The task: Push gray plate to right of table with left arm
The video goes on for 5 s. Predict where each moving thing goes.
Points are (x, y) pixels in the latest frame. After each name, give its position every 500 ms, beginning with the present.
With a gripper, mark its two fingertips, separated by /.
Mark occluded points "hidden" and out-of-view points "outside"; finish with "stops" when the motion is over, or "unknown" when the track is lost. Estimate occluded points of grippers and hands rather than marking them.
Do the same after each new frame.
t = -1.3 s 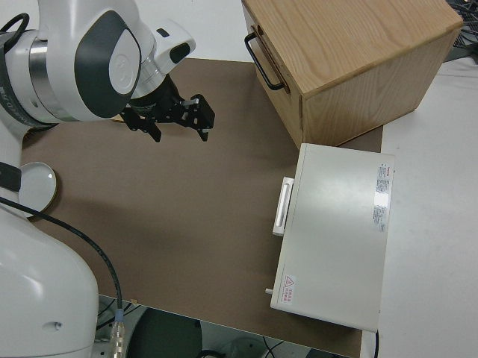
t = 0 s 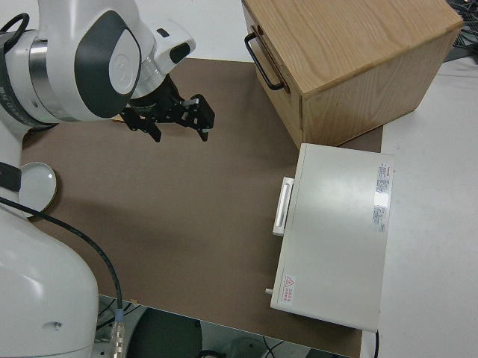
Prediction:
gray plate: (29, 190) (29, 190) (29, 190) (29, 190) (29, 190) (29, 190) (33, 191) (39, 192) (68, 197) (97, 202) (119, 205)
left black gripper: outside outside outside outside outside (3, 193)/(1, 196) (7, 193)/(6, 196) (15, 194)/(13, 197) (43, 198)/(41, 201) (72, 202)/(70, 205) (94, 205)/(91, 209)

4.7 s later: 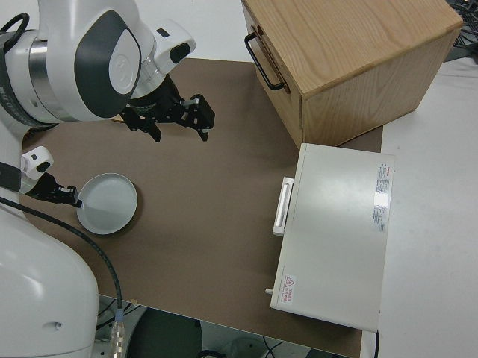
gray plate: (107, 204) (126, 205) (144, 208) (161, 210) (168, 212) (170, 213) stops
left black gripper: (81, 203)/(79, 207) (100, 206)/(98, 210) (117, 210)/(115, 214) (134, 214)/(132, 218) (134, 207)/(125, 211) (125, 195)/(106, 200) (109, 181)/(83, 185) (70, 159)/(45, 164) (47, 146)/(22, 151) outside outside

